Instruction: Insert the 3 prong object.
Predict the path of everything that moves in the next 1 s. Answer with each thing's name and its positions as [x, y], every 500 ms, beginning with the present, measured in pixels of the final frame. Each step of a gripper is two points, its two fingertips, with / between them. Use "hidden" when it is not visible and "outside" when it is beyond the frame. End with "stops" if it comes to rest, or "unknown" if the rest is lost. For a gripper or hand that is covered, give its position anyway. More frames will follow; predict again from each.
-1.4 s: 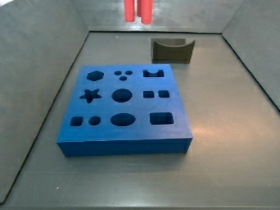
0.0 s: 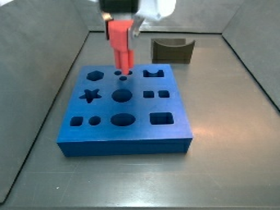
red three-prong peg: [122, 44] [121, 51] [119, 61]
robot gripper: [108, 39]/[131, 49] [108, 44]/[129, 55] [106, 55]/[128, 65]

